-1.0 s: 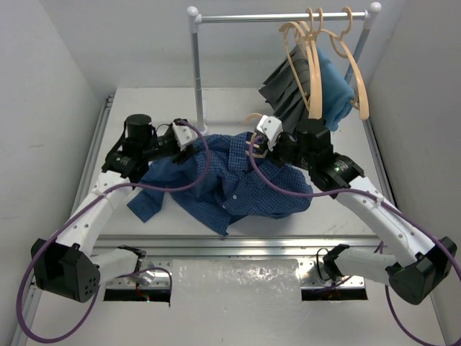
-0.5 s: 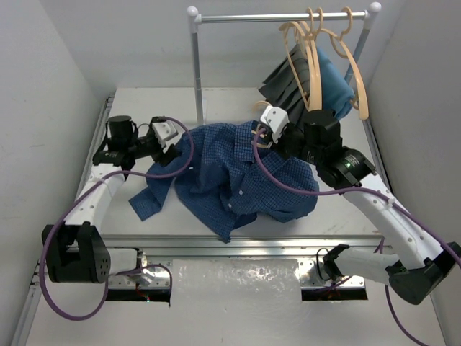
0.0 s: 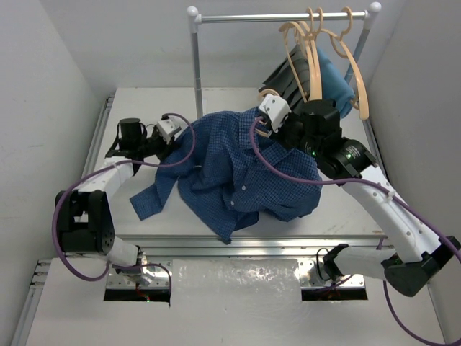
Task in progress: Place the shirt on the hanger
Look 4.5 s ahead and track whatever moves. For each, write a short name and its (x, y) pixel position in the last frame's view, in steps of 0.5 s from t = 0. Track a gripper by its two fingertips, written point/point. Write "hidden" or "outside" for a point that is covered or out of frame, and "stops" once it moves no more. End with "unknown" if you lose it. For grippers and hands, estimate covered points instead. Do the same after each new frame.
blue checked shirt: (233, 171) (246, 152) (248, 135) (253, 117) (264, 101) stops
beige wooden hanger: (261, 126) (274, 96) (268, 72) (273, 52) (287, 40) (286, 45) stops
robot's left gripper: (180, 146)/(180, 146) (168, 129)/(183, 144) (190, 132)/(204, 153) (188, 136)/(202, 158) (188, 141)/(201, 162) (185, 144)/(199, 165) (187, 145)/(200, 166) (182, 142)/(198, 162) (161, 161)/(181, 175) (140, 174)/(162, 183)
robot's right gripper: (270, 126)/(271, 125) (285, 91)/(286, 91) (282, 63)/(283, 63) (276, 41)/(276, 40) (294, 35)/(295, 34) (288, 41)/(288, 40) (262, 64)/(275, 50) (247, 120)/(267, 98) (261, 199)/(281, 189) (270, 202)/(292, 199)

